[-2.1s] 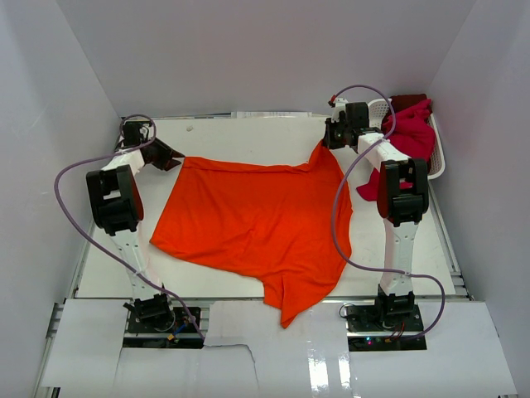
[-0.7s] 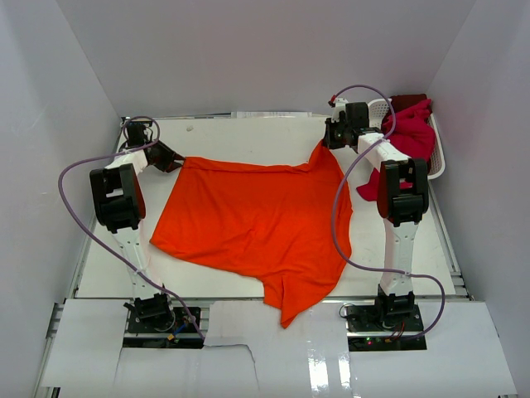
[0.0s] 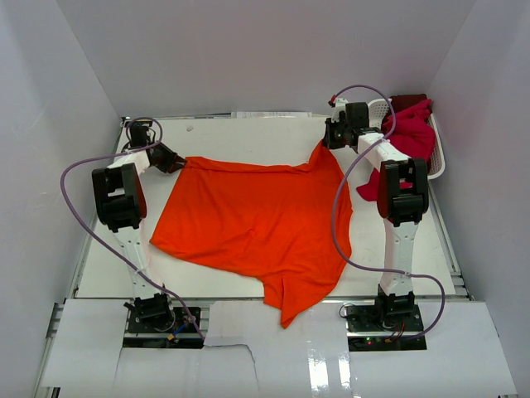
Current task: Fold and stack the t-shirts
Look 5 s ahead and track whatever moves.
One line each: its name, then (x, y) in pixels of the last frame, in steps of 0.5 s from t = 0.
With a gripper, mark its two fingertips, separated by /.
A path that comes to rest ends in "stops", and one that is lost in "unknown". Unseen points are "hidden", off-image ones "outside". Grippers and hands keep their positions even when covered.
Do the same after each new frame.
robot's left gripper: (184, 165)/(186, 161) (184, 162)/(188, 159) (191, 160)/(191, 160) (187, 152)/(187, 152) (188, 153)/(188, 153) (186, 156)/(186, 156) (189, 154)/(189, 154) (188, 152)/(188, 152) (184, 151)/(184, 151) (182, 147)/(182, 147) (180, 150)/(180, 150)
robot's right gripper: (323, 143)/(323, 143) (323, 143)/(323, 143) (323, 143)/(323, 143) (325, 140)/(325, 140) (328, 143)/(328, 143) (332, 145)/(332, 145) (326, 161)/(326, 161) (328, 164)/(328, 164) (332, 164)/(332, 164) (334, 169)/(334, 169) (334, 177)/(334, 177)

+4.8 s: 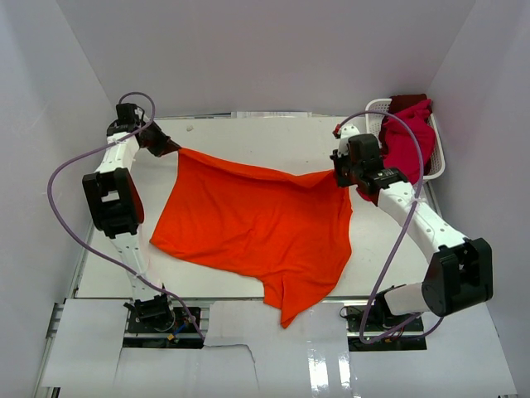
orange t-shirt: (263, 221) (262, 224) (260, 224) (260, 225) (260, 224) (260, 222) (261, 219) (261, 213) (265, 203) (270, 197) (270, 195)
robot's right gripper: (335, 175)/(335, 175) (334, 182)/(334, 182) (335, 186)/(335, 186) (333, 197)/(333, 197) (333, 182)/(333, 182) (324, 162)/(324, 162) (322, 139)/(322, 139) (319, 137)/(319, 137) (318, 121)/(318, 121) (316, 109)/(316, 109) (316, 108)/(316, 108)

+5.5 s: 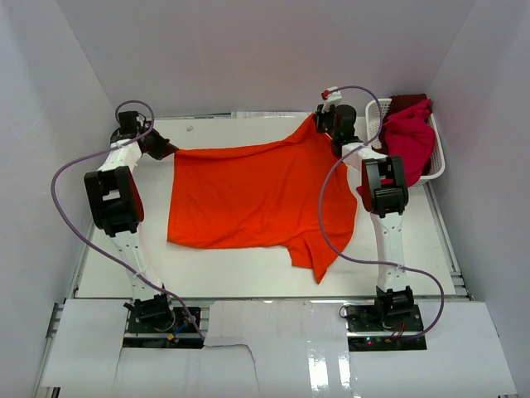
orange t-shirt: (269, 195) (270, 194) (270, 195) (269, 196) (269, 196) (270, 197) (269, 199) (269, 201) (269, 203) (269, 205) (269, 207)
robot's left gripper: (177, 149)/(177, 149) (176, 147)/(176, 147) (175, 148)/(175, 148) (173, 146)/(173, 146) (173, 150)/(173, 150) (174, 152)/(174, 152) (172, 151)/(172, 151) (173, 157)/(173, 157) (171, 157)/(171, 157) stops
robot's right gripper: (315, 116)/(315, 116) (317, 116)/(317, 116) (319, 115)/(319, 115) (320, 128)/(320, 128) (324, 121)/(324, 121) (326, 128)/(326, 128) (329, 133)/(329, 133) (327, 140)/(327, 140) (327, 149)/(327, 149) (329, 157)/(329, 157) (330, 169)/(330, 169)

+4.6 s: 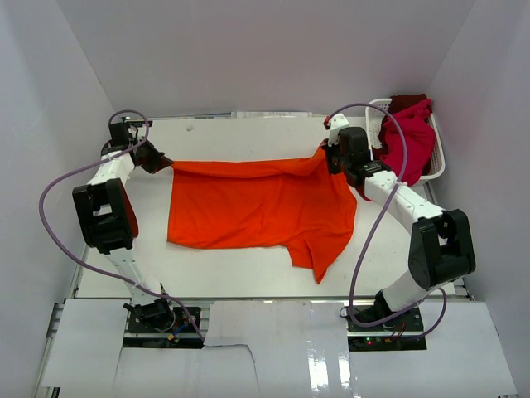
robot's left gripper: (172, 162)/(172, 162) (169, 161)/(169, 161) (173, 175)/(173, 175) (175, 185)/(175, 185) (172, 187)/(172, 187) (166, 192)/(170, 187) (160, 196)/(170, 183) (160, 182)/(168, 170) (164, 177)/(172, 166) (169, 176)/(178, 166) (171, 174)/(177, 168)
robot's right gripper: (329, 160)/(329, 160) (331, 171)/(331, 171) (330, 187)/(330, 187) (331, 198)/(331, 198) (330, 217)/(330, 217) (324, 219)/(341, 214) (328, 192)/(347, 189) (328, 164)/(345, 164) (325, 156)/(341, 157) (331, 162)/(339, 162) (334, 165)/(335, 165)

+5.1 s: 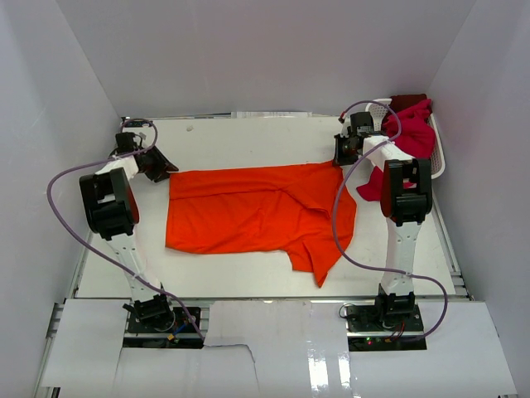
orange t-shirt: (268, 212) (268, 212) (268, 202) (267, 193) stops
robot's left gripper: (172, 174)/(178, 169) (177, 173)/(177, 173) (176, 163)/(176, 163) (174, 157)/(174, 157) (163, 151)/(171, 144) (192, 129)/(199, 125) (242, 142)/(248, 139) (273, 145)/(277, 141) (280, 155)/(284, 152) (277, 167)/(281, 163) (276, 168)/(280, 165)
robot's right gripper: (334, 165)/(335, 165) (335, 165)/(335, 165) (335, 156)/(335, 156) (333, 149)/(337, 149) (330, 145)/(342, 146) (328, 129)/(341, 128) (316, 179)/(327, 173) (312, 181)/(321, 172) (309, 188)/(315, 180) (310, 194)/(315, 188) (307, 184)/(311, 179)

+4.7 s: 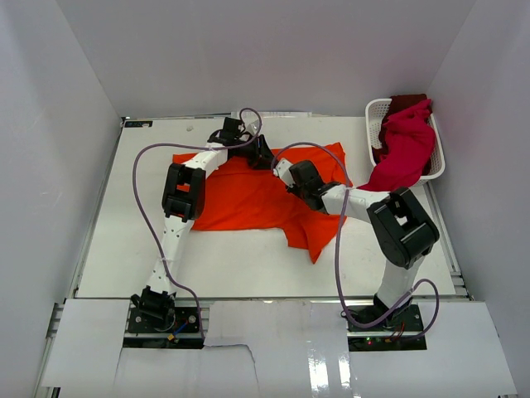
robot's right gripper: (310, 191)/(314, 185) (306, 180)/(310, 175) (304, 174)/(305, 172) (300, 170)/(300, 170) (312, 165)/(312, 165) (307, 171)/(309, 172) (316, 164)/(316, 164) (328, 161)/(332, 161) (307, 155)/(311, 154) (303, 174)/(307, 173) (300, 166)/(305, 166)

